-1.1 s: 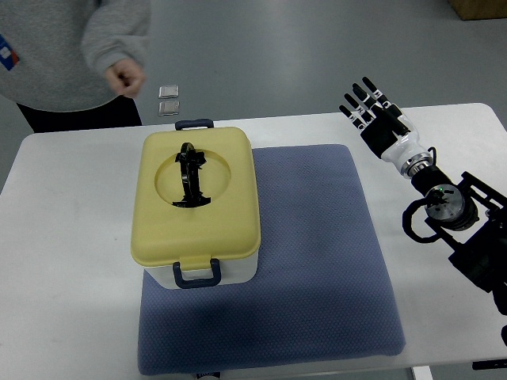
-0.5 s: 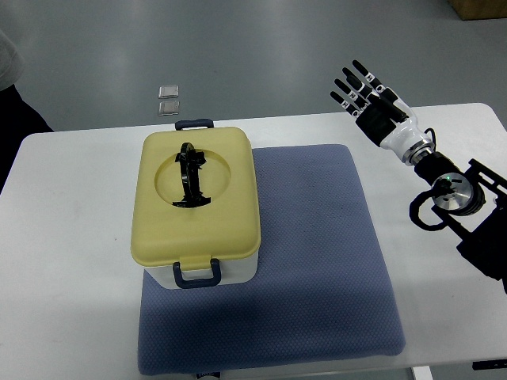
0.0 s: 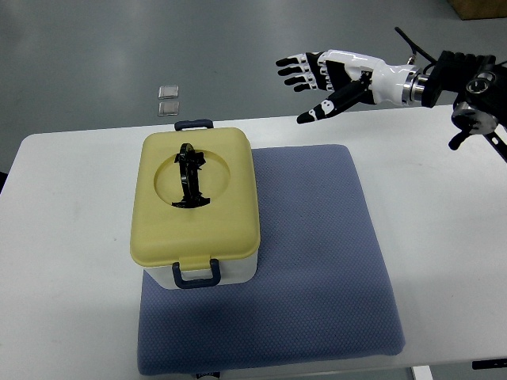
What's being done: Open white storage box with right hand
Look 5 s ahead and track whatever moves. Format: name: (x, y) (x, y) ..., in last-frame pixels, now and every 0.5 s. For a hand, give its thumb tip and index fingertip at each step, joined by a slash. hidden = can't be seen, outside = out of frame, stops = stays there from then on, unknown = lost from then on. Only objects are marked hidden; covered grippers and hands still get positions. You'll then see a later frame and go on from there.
yellow lid with black handle: (196, 196) (196, 196) (196, 196) (196, 196) (196, 196) (196, 196) (194, 194) (213, 164) (300, 118) (374, 131) (345, 181)
right robot hand: (299, 120)/(295, 89) (255, 127)/(214, 86) (225, 137)/(164, 90) (216, 151)/(157, 104) (206, 166)/(147, 118) (200, 169)/(147, 135) (196, 160)/(161, 148) (221, 125)/(198, 123) (315, 81)/(290, 78) (383, 100)/(360, 97) (350, 153)/(329, 151)

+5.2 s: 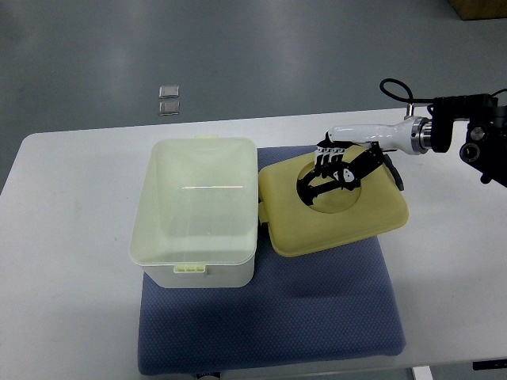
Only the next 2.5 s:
yellow lid with black handle: (333, 201) (322, 211) stops
right robot hand: (337, 175)/(317, 173) (330, 205)/(311, 178) (349, 198)/(319, 151) (365, 154)/(337, 117) (382, 111)/(356, 82) (391, 85)/(368, 62)

